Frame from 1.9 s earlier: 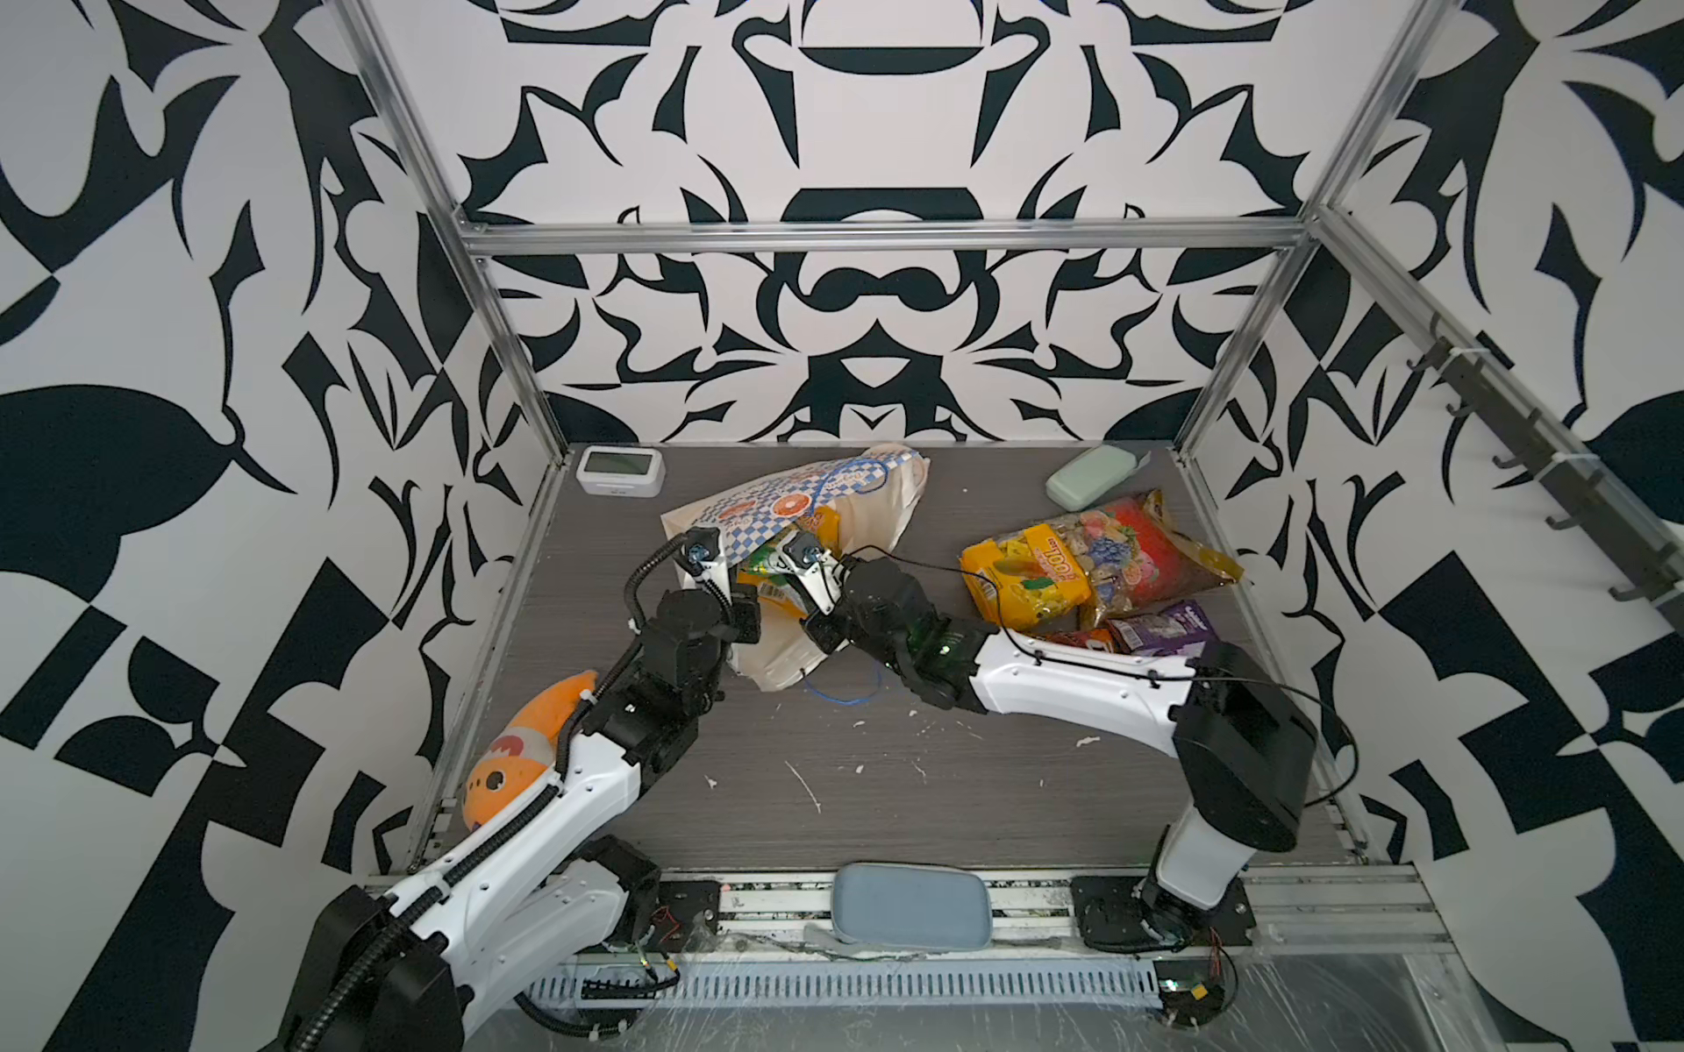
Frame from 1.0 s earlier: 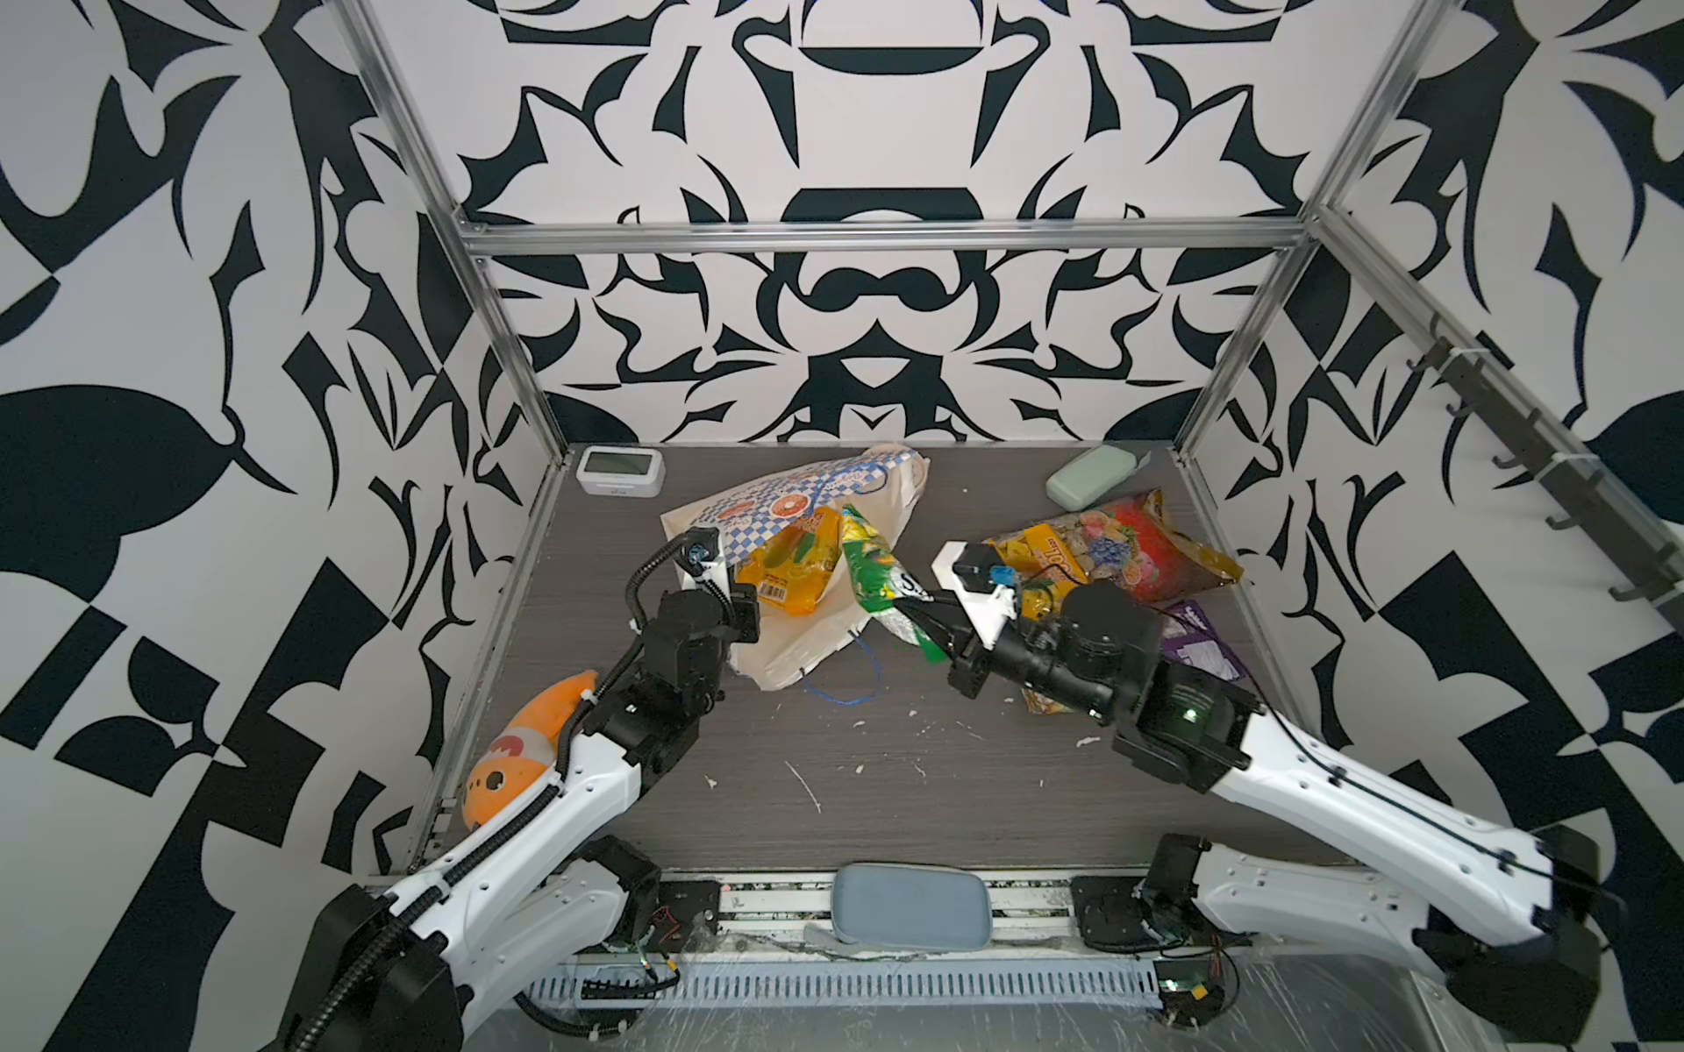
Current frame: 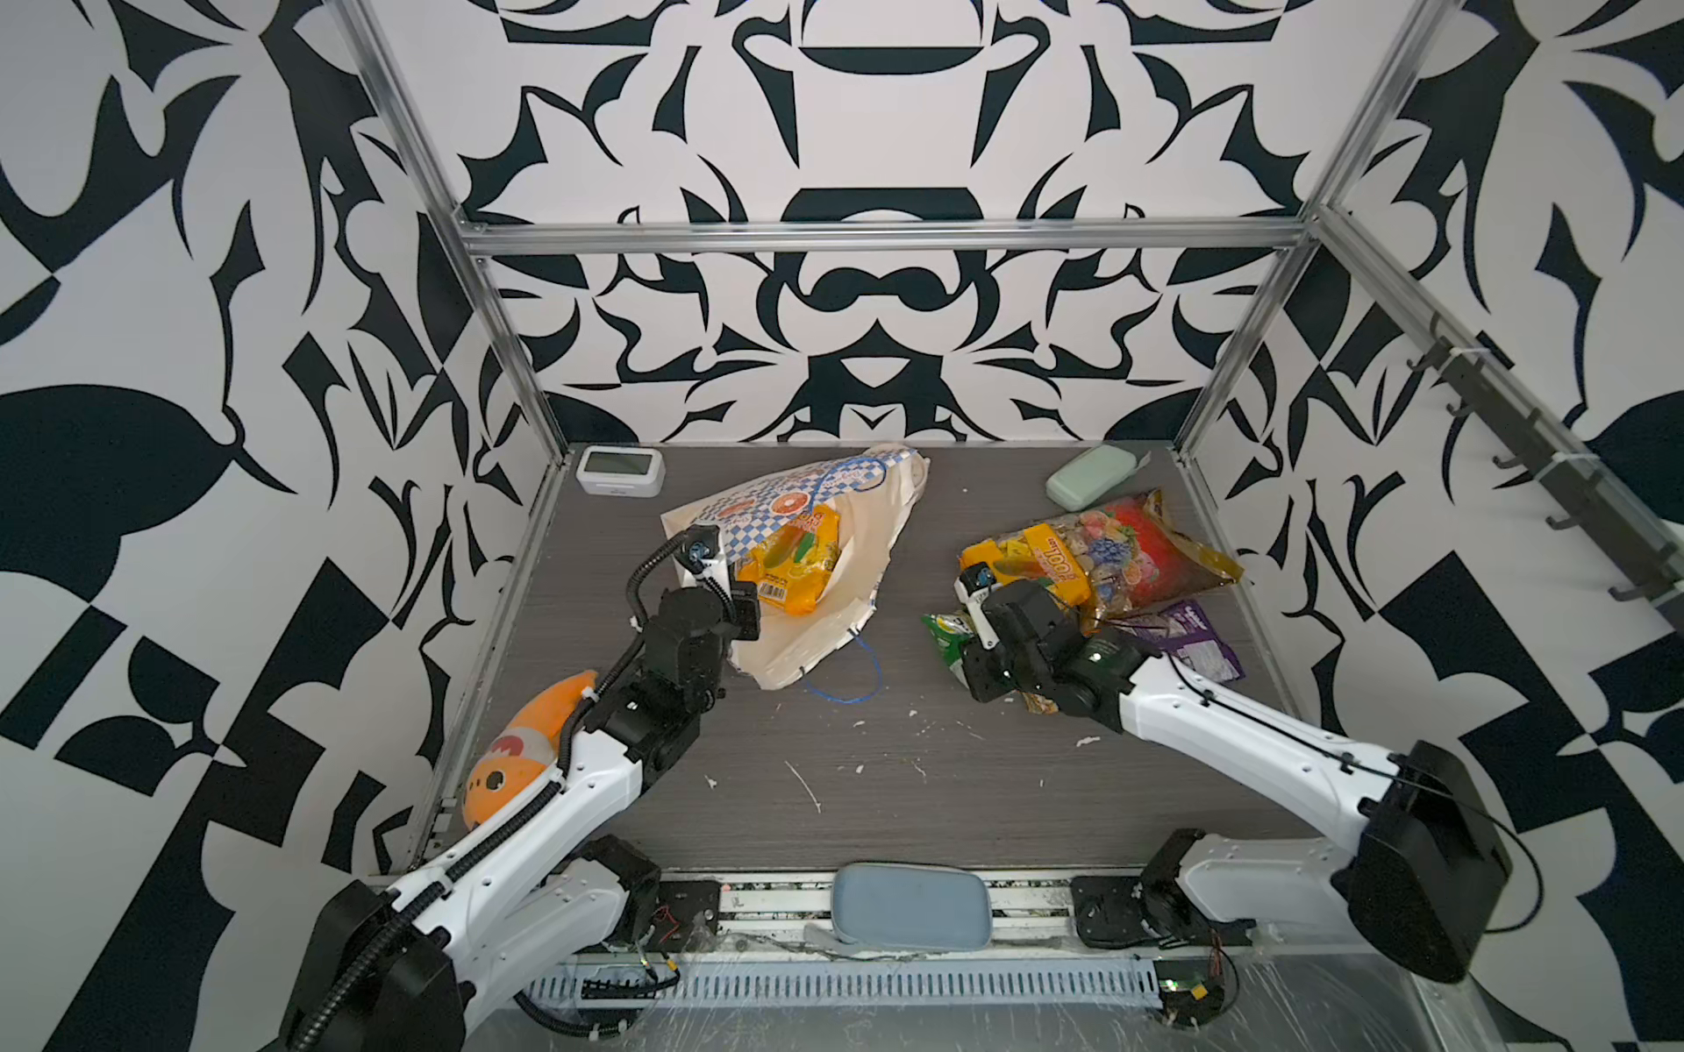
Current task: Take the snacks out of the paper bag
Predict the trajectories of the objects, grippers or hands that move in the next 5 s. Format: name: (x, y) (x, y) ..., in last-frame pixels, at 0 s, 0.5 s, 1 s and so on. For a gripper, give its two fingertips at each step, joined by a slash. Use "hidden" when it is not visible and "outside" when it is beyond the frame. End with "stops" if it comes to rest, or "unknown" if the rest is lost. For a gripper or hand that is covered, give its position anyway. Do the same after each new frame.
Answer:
robot's right gripper: (970, 653)/(972, 652) (958, 638)/(960, 638) (964, 649)/(966, 649) (959, 651)/(987, 653) (940, 623)/(982, 622) (925, 660)/(926, 660) (951, 667)/(952, 667) (905, 656)/(906, 656) (912, 652)/(913, 652) (854, 526)/(858, 524) (797, 565)/(806, 562)

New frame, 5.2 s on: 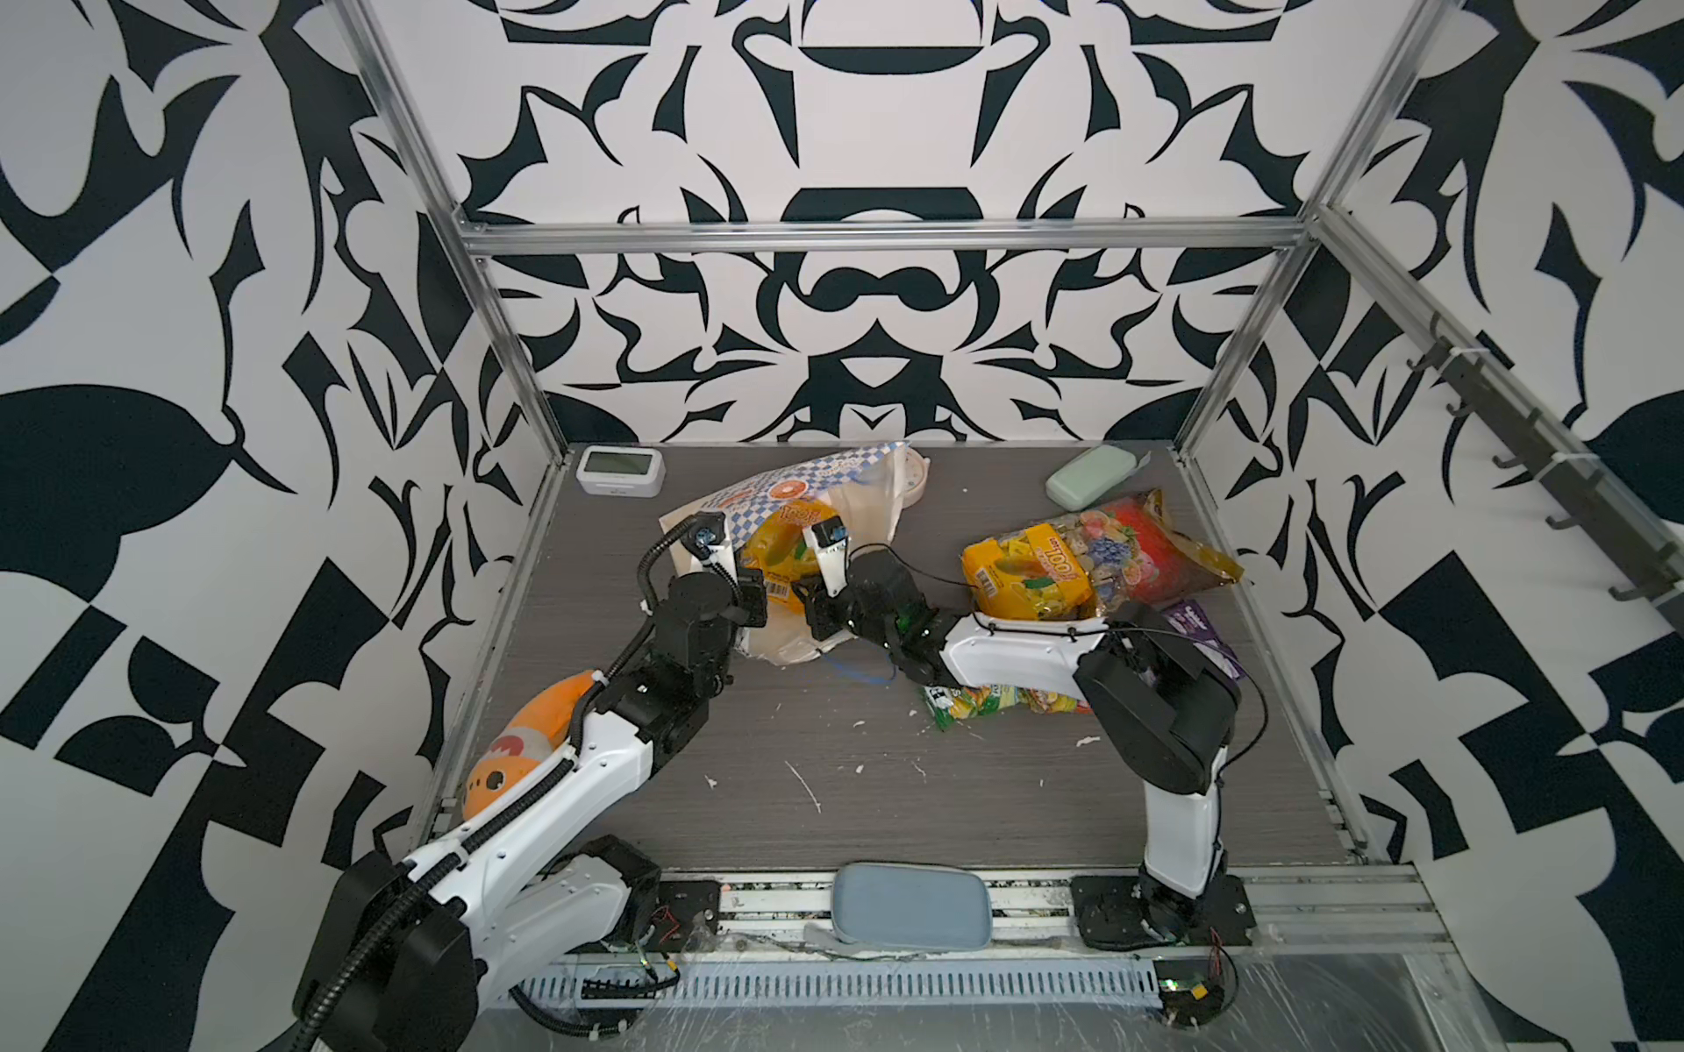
paper bag with blue checkered pattern: (800, 542) (803, 541) (803, 539) (799, 539) (796, 538) (806, 537) (820, 543) (827, 559) (832, 566) stops
yellow snack pouch: (792, 550) (792, 550) (795, 550) (793, 551) (793, 554) (801, 562) (814, 565) (815, 569) (813, 582) stops
robot's right gripper: (791, 583)/(800, 578) (759, 578)/(770, 570) (762, 601)/(792, 572) (749, 608)/(772, 564) (744, 580)/(758, 553) (767, 553)/(769, 550) (781, 554)/(782, 553) (788, 570)/(789, 569) (791, 575)/(805, 558) (851, 626)/(890, 610) (843, 582)/(887, 581)

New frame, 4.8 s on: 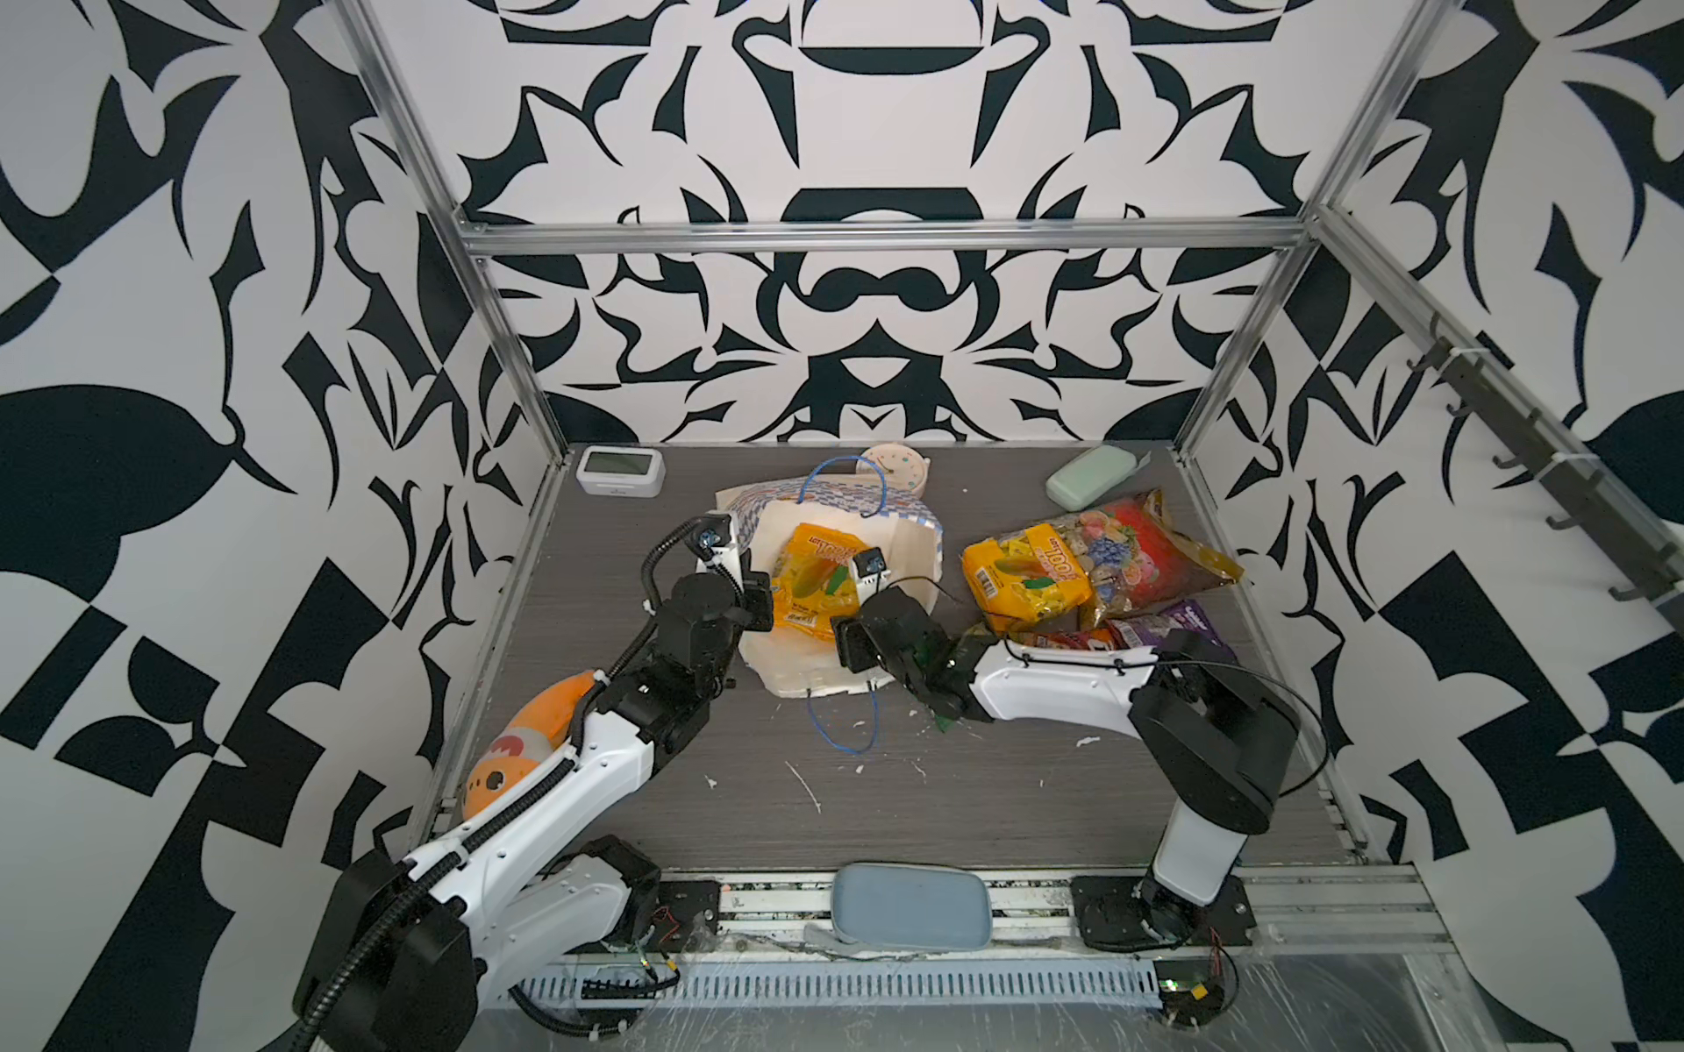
paper bag with blue checkered pattern: (834, 568) (842, 568) (836, 566) (824, 561) (819, 560) (818, 554) (808, 543) (790, 521) (770, 508) stops
yellow snack pouch: (821, 581) (826, 581) (822, 579) (809, 574) (802, 571) (794, 555) (788, 539) (808, 525) (896, 474) (942, 519) (943, 555)
robot's left gripper: (746, 553)/(747, 553) (760, 559)/(761, 559) (762, 559)/(763, 559) (758, 561)/(759, 561) (748, 565)/(749, 565) (737, 546)/(738, 546) (703, 522)/(704, 522) (686, 498)/(686, 498) (679, 479)/(680, 479) (685, 490)/(686, 490) (698, 486)/(699, 486)
robot's right gripper: (835, 620)/(875, 606) (851, 579)/(892, 590) (825, 583)/(870, 608) (826, 580)/(834, 586) (820, 577)/(822, 578) (808, 558)/(809, 558) (802, 538)/(803, 538) (825, 514)/(826, 514) (925, 469)/(926, 469) (1002, 471)/(1003, 472) (960, 552)/(961, 552)

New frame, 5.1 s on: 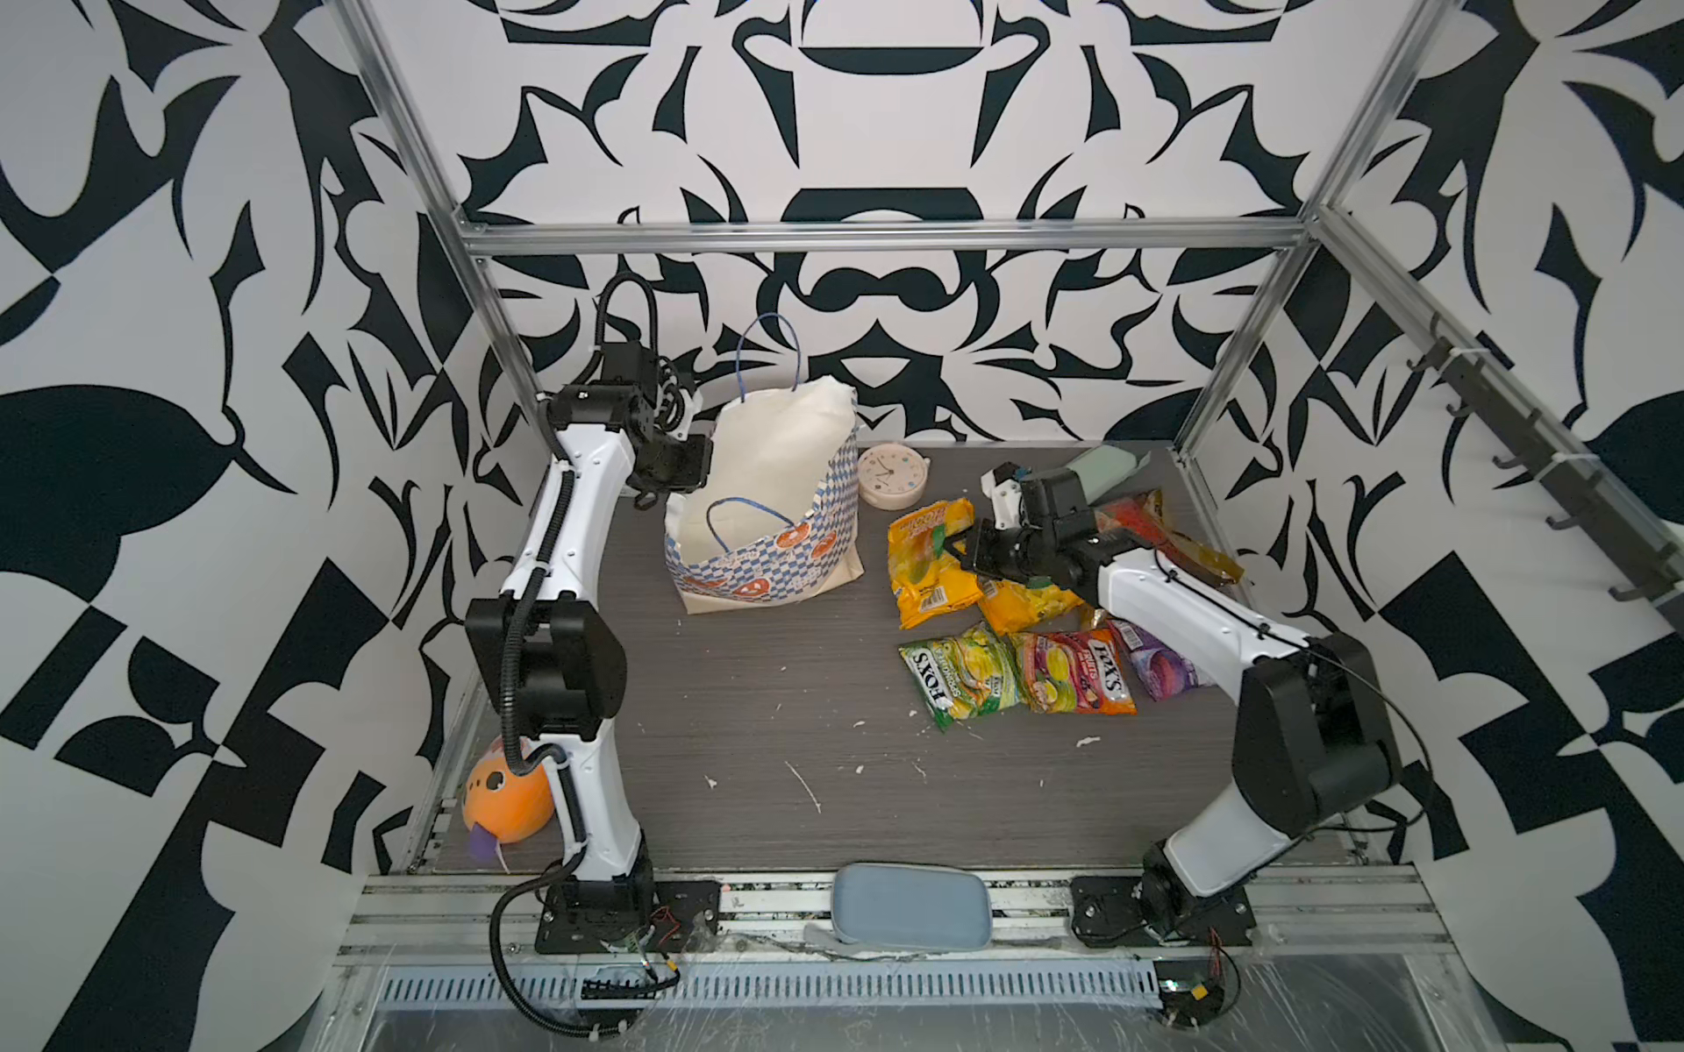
robot's left gripper: (703, 481)/(704, 481) (713, 473)/(714, 474) (688, 451)/(732, 463) (644, 393)/(717, 408) (590, 462)/(673, 455) (558, 584)/(641, 563) (596, 645)/(669, 628) (589, 628)/(661, 612) (602, 621)/(670, 609) (610, 597)/(677, 588) (601, 601)/(667, 588)
robot's right gripper: (950, 550)/(951, 551) (931, 558)/(933, 558) (928, 557)/(942, 560) (918, 552)/(947, 557) (907, 533)/(962, 538) (926, 531)/(981, 532) (1036, 580)/(1109, 581) (1105, 615)/(1179, 628) (1091, 612)/(1161, 624) (1066, 610)/(1131, 614) (1065, 605)/(1130, 608)

